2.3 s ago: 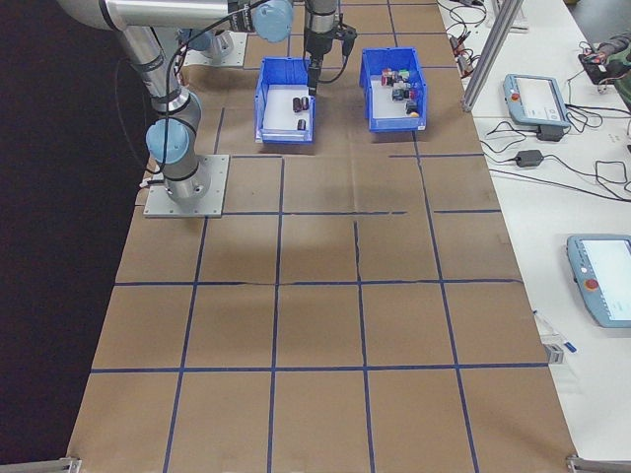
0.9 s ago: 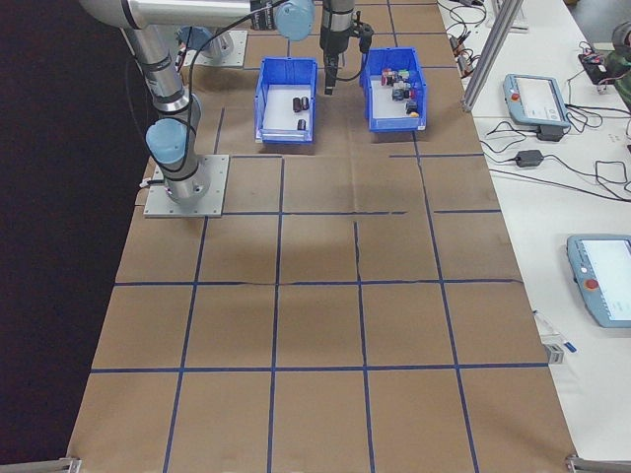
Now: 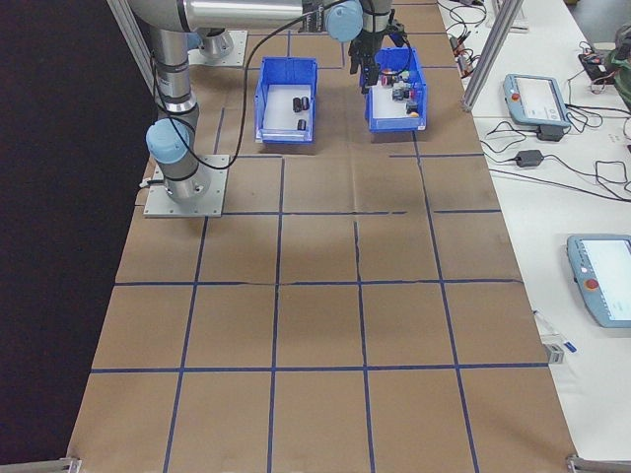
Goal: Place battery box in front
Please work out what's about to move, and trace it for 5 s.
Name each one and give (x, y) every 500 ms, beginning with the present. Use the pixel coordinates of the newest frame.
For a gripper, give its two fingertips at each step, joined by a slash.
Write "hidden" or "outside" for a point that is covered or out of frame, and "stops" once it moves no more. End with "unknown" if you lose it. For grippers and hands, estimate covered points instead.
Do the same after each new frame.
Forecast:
blue bin with black batteries: (286, 101) (286, 101) (286, 101) (286, 101) (285, 101) (287, 97) (294, 84) (302, 68) (328, 61) (359, 56) (385, 54)
blue bin with colorful buttons: (393, 90) (393, 90) (393, 90) (393, 90) (393, 90) (393, 90) (399, 91) (411, 95) (403, 112) (390, 133) (378, 151)
robot's left gripper: (281, 24)/(301, 32) (260, 52)/(283, 55) (256, 75)/(279, 74) (256, 91)/(271, 92) (260, 96)/(260, 96) (265, 90)/(265, 90) (270, 76)/(270, 76) (279, 58)/(279, 58) (302, 40)/(302, 40) (337, 35)/(337, 35) (362, 51)/(362, 51)
robot's right gripper: (354, 75)/(364, 93) (357, 67)/(378, 81) (356, 59)/(382, 64) (355, 64)/(380, 66) (354, 71)/(376, 71) (361, 78)/(365, 78) (371, 75)/(372, 75) (386, 74)/(387, 74) (390, 99)/(390, 99) (371, 122)/(372, 122) (346, 132)/(346, 132)

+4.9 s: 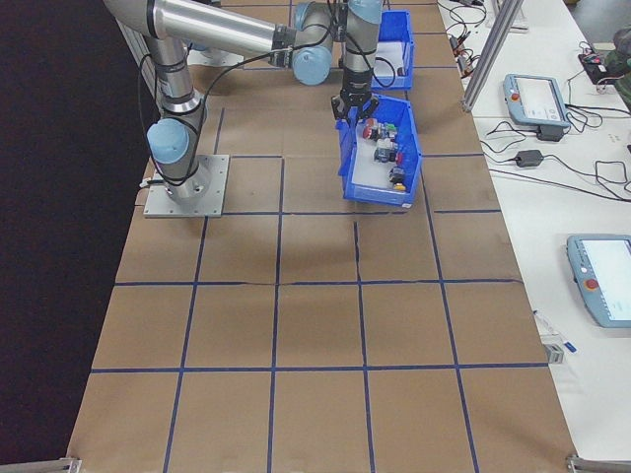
blue bin with black batteries: (385, 51) (389, 68) (393, 85) (395, 95) stops
blue bin with colorful buttons: (380, 150) (372, 155) (365, 160) (354, 159) (336, 151) (319, 142) (306, 129) (298, 111) (299, 107) stops
robot's left gripper: (359, 47)/(359, 47) (372, 69)/(372, 69) (361, 81)/(384, 78) (359, 74)/(383, 71) (342, 24)/(365, 27) outside outside outside outside outside outside
robot's right gripper: (350, 130)/(351, 130) (334, 141)/(335, 141) (333, 143)/(333, 143) (329, 144)/(330, 144) (307, 139)/(308, 139) (292, 127)/(293, 127) (279, 109)/(280, 109) (274, 94)/(275, 94) (278, 87)/(279, 87) (282, 91)/(283, 91) (277, 94)/(281, 93)

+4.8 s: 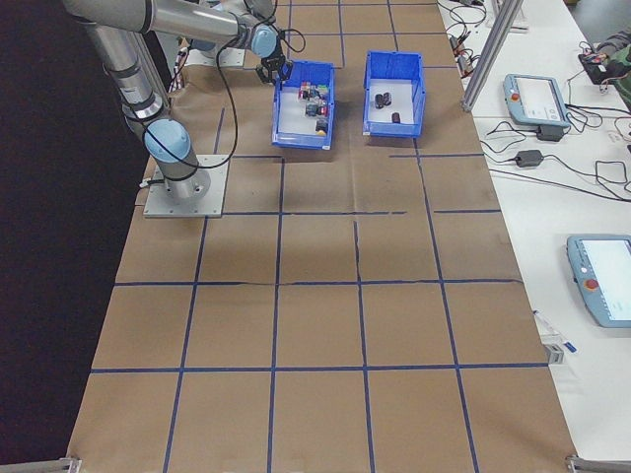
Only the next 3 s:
robot's right gripper: (281, 92)/(282, 92) (265, 94)/(288, 91) (268, 88)/(291, 85) (284, 76)/(308, 74) (312, 75)/(333, 80) (325, 70)/(336, 87) (333, 69)/(334, 88)

